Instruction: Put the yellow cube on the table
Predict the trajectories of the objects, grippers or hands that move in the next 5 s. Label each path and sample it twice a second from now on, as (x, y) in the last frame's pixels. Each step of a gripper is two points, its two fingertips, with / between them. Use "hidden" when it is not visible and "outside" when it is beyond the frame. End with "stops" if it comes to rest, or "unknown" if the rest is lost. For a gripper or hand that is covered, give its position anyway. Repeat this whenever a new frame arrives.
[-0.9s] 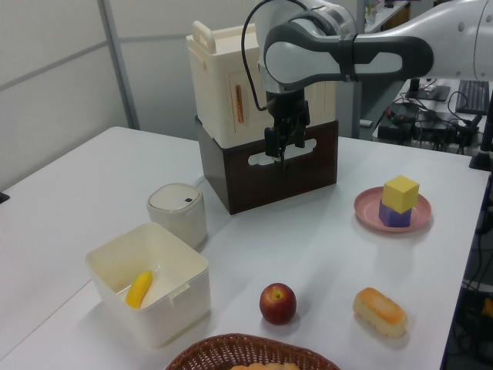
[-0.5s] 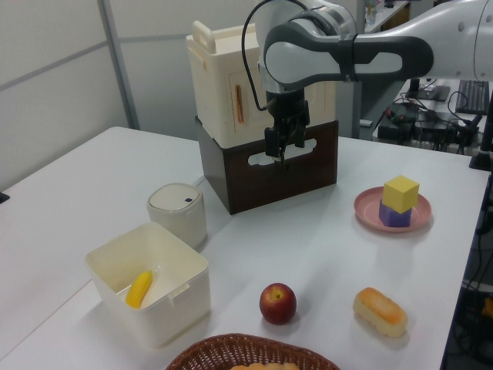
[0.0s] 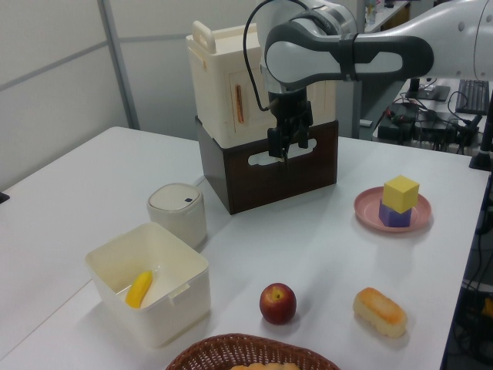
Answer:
yellow cube: (401, 193) (401, 193) (401, 193) (401, 193) (401, 193) (401, 193) (400, 194) (399, 193) (389, 189) (363, 191) (333, 207)
gripper: (303, 148)/(285, 169) (339, 142)/(319, 160) (383, 142)/(365, 158) (400, 162)/(382, 180) (412, 166)/(395, 184) (412, 169)/(395, 188) (409, 175)/(393, 193) (405, 182)/(397, 192) (395, 176)/(387, 186) (370, 176)/(363, 186) (340, 195)/(331, 206)

